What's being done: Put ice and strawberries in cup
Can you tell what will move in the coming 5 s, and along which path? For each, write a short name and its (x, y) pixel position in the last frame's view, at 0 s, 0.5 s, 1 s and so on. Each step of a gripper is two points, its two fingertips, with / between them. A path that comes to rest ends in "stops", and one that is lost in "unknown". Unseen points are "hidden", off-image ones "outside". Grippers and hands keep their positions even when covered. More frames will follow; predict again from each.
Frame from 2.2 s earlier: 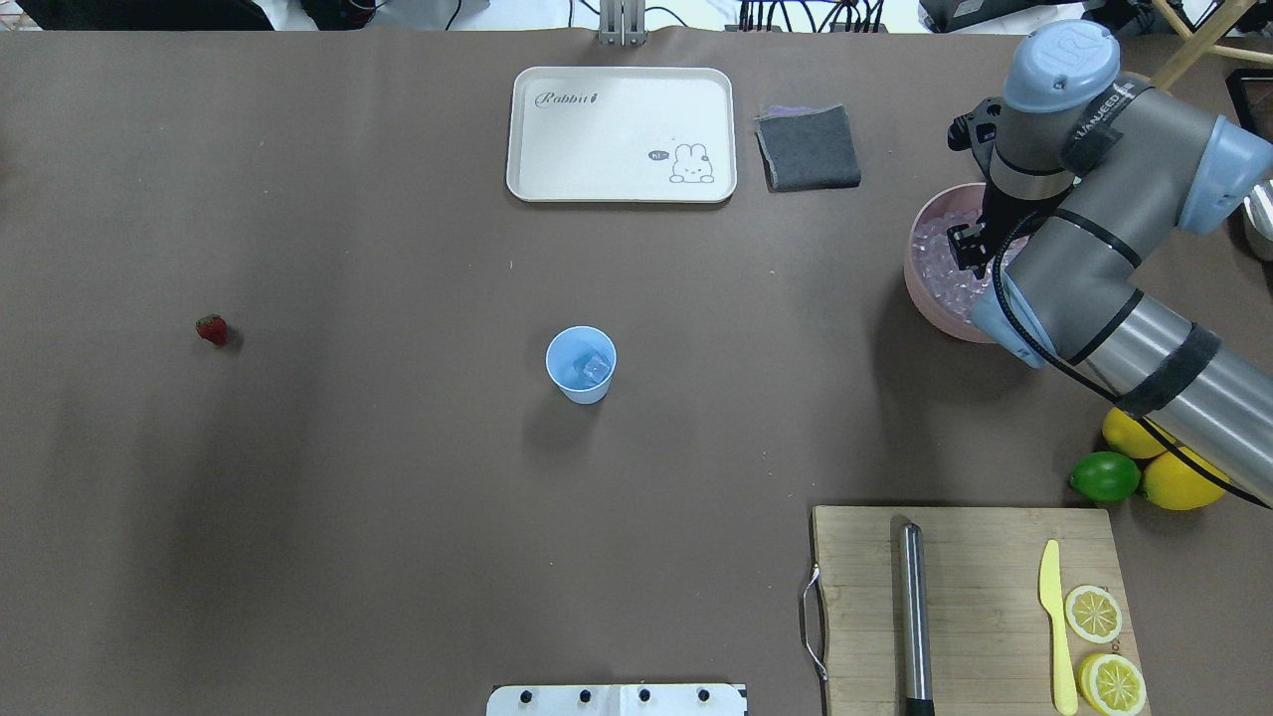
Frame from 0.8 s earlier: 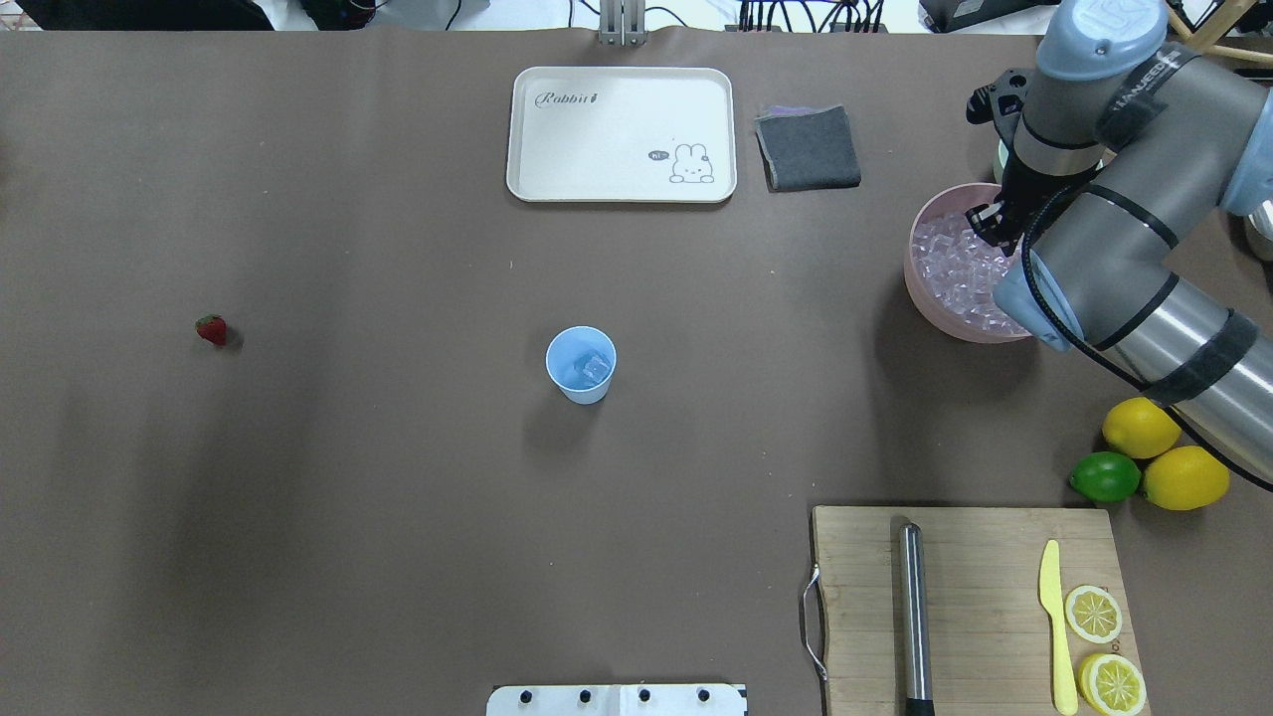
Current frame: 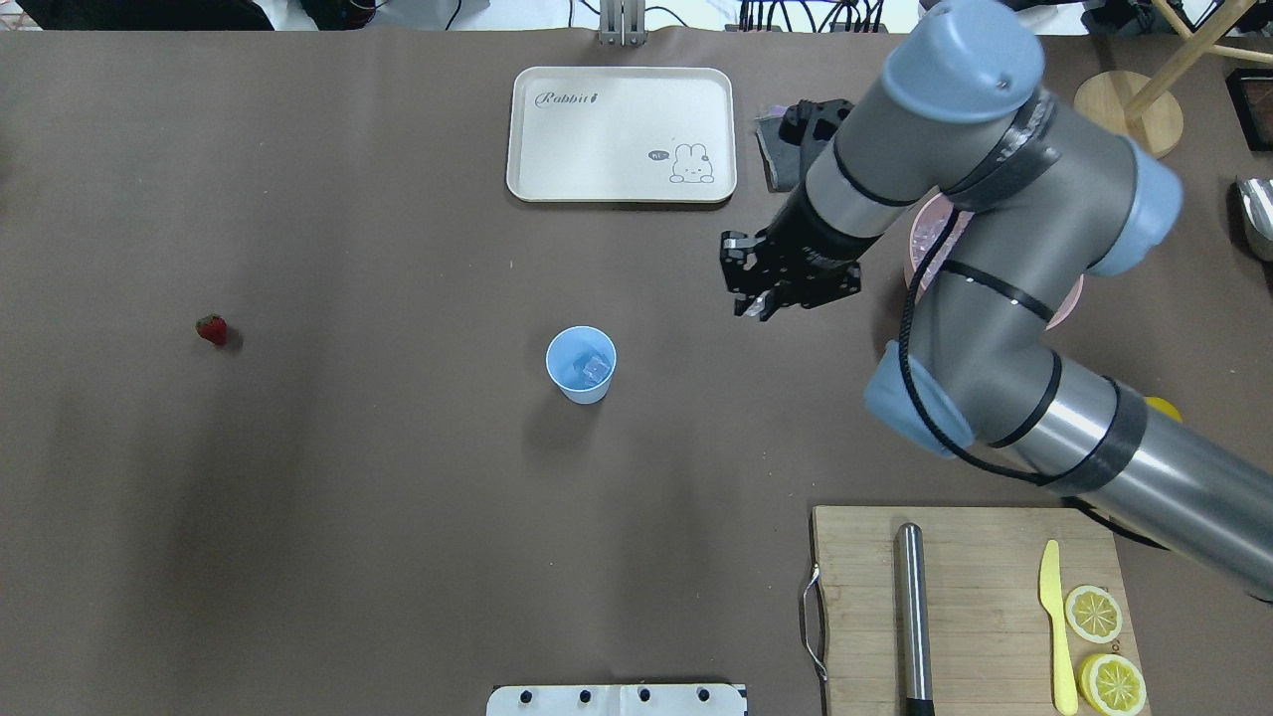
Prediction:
clear ice cube: (756, 306) (639, 343) (609, 348) (592, 354) stops
left gripper: outside outside outside outside outside outside outside (135, 290)/(135, 278) (172, 310)/(172, 297) (221, 335)/(221, 321) (223, 340)/(223, 324)
right gripper: (742, 308)/(766, 316) (626, 345)/(650, 355) (597, 350)/(621, 358) (573, 356)/(606, 364) (556, 346)/(620, 366) (593, 322)/(684, 354) (699, 297)/(790, 326) (828, 263)/(916, 283) (865, 256)/(951, 274) stops

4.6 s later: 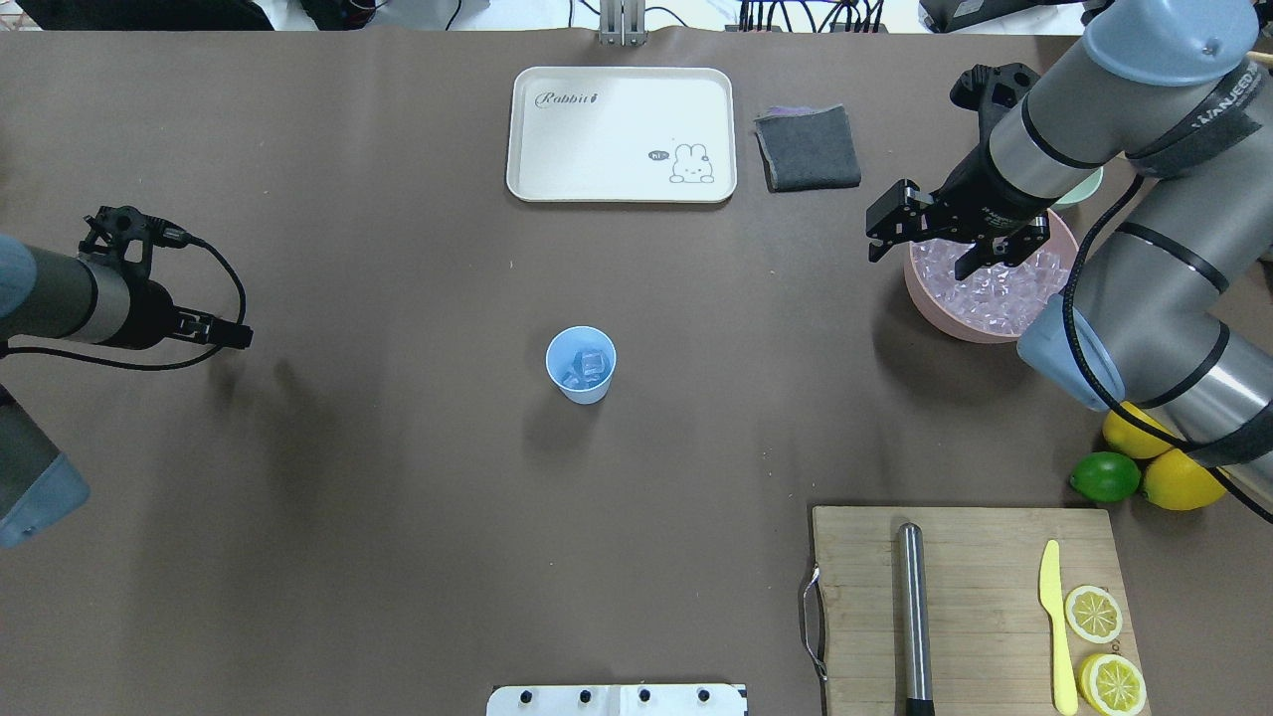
red strawberry: hidden (211, 329) (211, 320) (210, 243) (354, 218) (575, 307) (593, 335) (588, 343) (571, 372) stops
left gripper: (231, 340)/(231, 326) (222, 339)/(222, 323) (213, 328)/(215, 312) (212, 253)/(214, 236) (358, 224)/(360, 208) (583, 317)/(583, 299) (599, 338)/(599, 321) (597, 342)/(597, 324) (571, 308)/(572, 289) (417, 209)/(419, 191) (176, 146)/(178, 128)
right gripper: (873, 259)/(959, 276) (867, 256)/(952, 274) (863, 255)/(951, 273) (864, 255)/(949, 273) (866, 257)/(951, 274) (869, 257)/(955, 274) (866, 255)/(951, 273) (865, 254)/(951, 272) (891, 245)/(976, 263) (1011, 221)/(1091, 235) outside

